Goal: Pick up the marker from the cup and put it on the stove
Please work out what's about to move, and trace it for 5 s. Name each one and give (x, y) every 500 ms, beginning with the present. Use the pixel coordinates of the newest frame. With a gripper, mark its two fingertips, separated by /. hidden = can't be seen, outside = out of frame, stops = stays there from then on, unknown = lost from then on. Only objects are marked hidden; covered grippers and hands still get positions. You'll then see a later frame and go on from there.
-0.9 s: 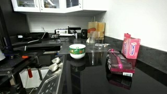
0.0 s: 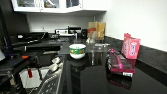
green and white marker: (79, 51) (79, 51) (79, 51) (79, 51) (79, 51) (79, 51) (79, 51) (79, 51) (80, 41) (79, 31) (83, 41)
gripper: outside outside/(51, 5) (70, 22)/(61, 25) (76, 35)/(67, 35) (80, 42)/(72, 42) (83, 47)/(75, 46) (81, 49)/(75, 49) (80, 50)/(77, 50) (82, 41)/(79, 41) (78, 28)/(75, 29) (83, 41)/(79, 41)

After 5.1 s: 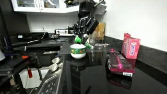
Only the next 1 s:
green and white marker: (84, 43) (86, 57) (92, 75)
gripper: (83, 44)/(80, 44) (84, 58)/(81, 58) (95, 61)/(84, 60)

